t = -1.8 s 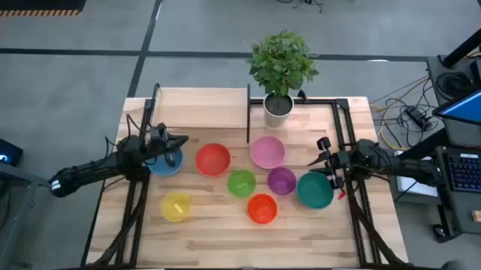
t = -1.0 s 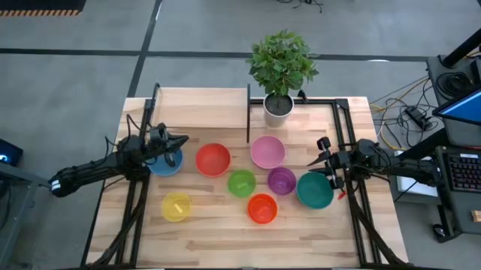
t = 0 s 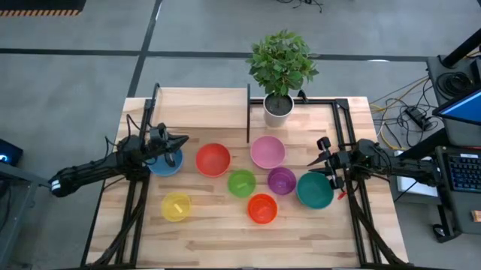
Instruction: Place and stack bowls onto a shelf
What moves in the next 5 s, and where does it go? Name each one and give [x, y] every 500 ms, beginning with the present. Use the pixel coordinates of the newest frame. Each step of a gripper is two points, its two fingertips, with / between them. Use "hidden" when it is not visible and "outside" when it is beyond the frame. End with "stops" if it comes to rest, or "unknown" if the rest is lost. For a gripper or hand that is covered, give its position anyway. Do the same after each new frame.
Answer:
robot's left gripper: [189, 137]/[189, 137] [189, 137]/[189, 137] [189, 137]/[189, 137] [183, 130]/[183, 130] [168, 128]/[168, 128] [175, 151]/[175, 151] [172, 165]/[172, 165] [173, 167]/[177, 169] [177, 168]/[182, 173] [179, 171]/[181, 172] [177, 175]/[177, 175]
robot's right gripper: [306, 171]/[305, 168] [306, 171]/[305, 168] [306, 171]/[305, 168] [313, 160]/[311, 158] [306, 155]/[305, 152] [294, 153]/[293, 150] stops

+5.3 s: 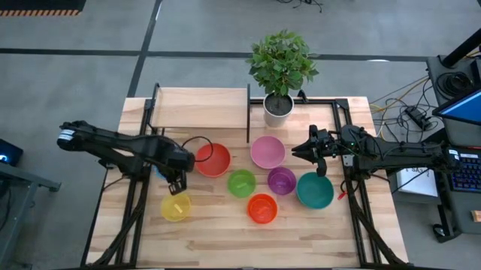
blue bowl: [171, 164] [197, 131] [180, 103] [170, 102] [171, 102] [172, 102] [172, 102] hidden [173, 102] stops
robot's left gripper: [179, 177]/[179, 177] [195, 150]/[195, 150] [179, 119]/[179, 119] [178, 117]/[178, 117] [178, 117]/[179, 118] [177, 114]/[179, 120] [174, 110]/[178, 119] [200, 116]/[202, 125] [207, 134]/[208, 145] [199, 136]/[199, 146] [197, 136]/[198, 147]
robot's right gripper: [292, 153]/[291, 150] [292, 153]/[291, 150] [292, 153]/[291, 150] [292, 153]/[291, 150] [292, 153]/[291, 150] [292, 153]/[291, 150] [292, 153]/[291, 150] [291, 153]/[291, 150] [279, 154]/[279, 151] [268, 169]/[268, 166] [257, 176]/[257, 173]

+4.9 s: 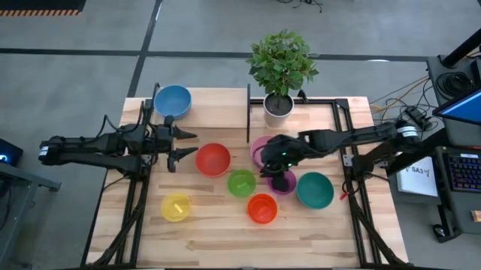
light green bowl: [241, 183] [241, 183] [241, 183] [241, 183] [241, 183] [240, 184] [240, 183] [232, 181] [221, 136] [219, 110] [219, 102]
robot's left gripper: [197, 136]/[198, 147] [199, 137]/[200, 147] [203, 139]/[204, 149] [204, 145]/[204, 156] [204, 147]/[203, 157] [204, 147]/[204, 158] [204, 147]/[204, 158] [204, 146]/[204, 157] [198, 143]/[197, 154] [189, 142]/[187, 153] [188, 142]/[186, 153]
robot's right gripper: [259, 176]/[259, 173] [246, 187]/[246, 184] [242, 195]/[242, 192] [240, 192]/[240, 189] [241, 199]/[241, 190] [239, 200]/[239, 193] [239, 196]/[239, 196] [235, 192]/[235, 192] [222, 148]/[222, 148] [215, 124]/[215, 124] [216, 115]/[216, 115]

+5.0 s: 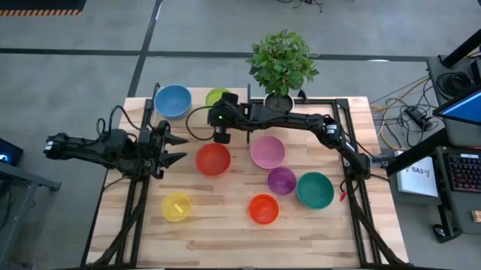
red bowl: [213, 160] [213, 160] [213, 160] [213, 160] [213, 160] [213, 160] [213, 160] [213, 160] [213, 157] [199, 123] [179, 94]
robot's left gripper: [188, 142]/[186, 153] [188, 142]/[187, 153] [190, 143]/[188, 154] [201, 147]/[200, 157] [222, 164]/[223, 172] [217, 172]/[219, 181] [215, 171]/[216, 180] [215, 173]/[215, 176] [216, 178]/[216, 178] [204, 149]/[204, 149] [175, 106]/[175, 106]
robot's right gripper: [216, 115]/[216, 115] [216, 116]/[217, 112] [221, 127]/[222, 123] [241, 163]/[241, 161] [267, 194]/[267, 192] [277, 191]/[277, 189] [281, 190]/[281, 188] stops

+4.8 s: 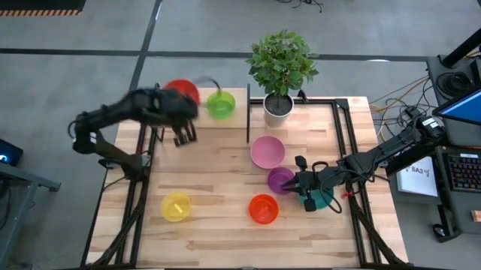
red bowl: [181, 95] [175, 92] [170, 92] [168, 93] [168, 95] [170, 97] stops
robot's left gripper: [186, 117]/[186, 117] [174, 104]/[174, 104] [179, 106]/[179, 106] [179, 105]/[179, 105] [179, 105]/[179, 106] [177, 103]/[180, 108] [177, 92]/[179, 97] [178, 106]/[178, 106] [192, 98]/[192, 98] [197, 101]/[197, 101] [202, 107]/[202, 107]

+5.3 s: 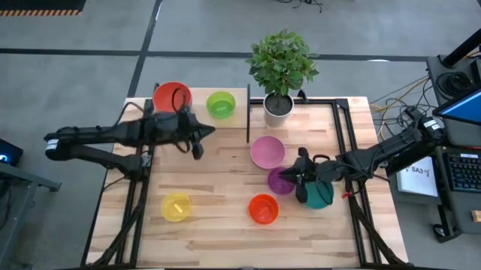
purple bowl: [282, 181] [282, 181] [282, 181] [282, 181] [281, 179] [274, 177] [249, 172] [228, 137] [222, 106] [221, 98] [221, 96]
robot's left gripper: [215, 128]/[215, 128] [211, 125]/[211, 125] [210, 131]/[210, 131] [205, 131]/[205, 131] [205, 131]/[205, 131] [205, 131]/[205, 131] [205, 131]/[205, 131] [199, 130]/[199, 130] stops
robot's right gripper: [278, 176]/[278, 174] [271, 180]/[271, 178] [273, 189]/[276, 186] [267, 186]/[272, 182] [268, 184]/[269, 184] [267, 187]/[267, 187] [248, 184]/[248, 184] [233, 151]/[233, 151] [226, 122]/[226, 122] [224, 113]/[224, 113] [224, 111]/[224, 111]

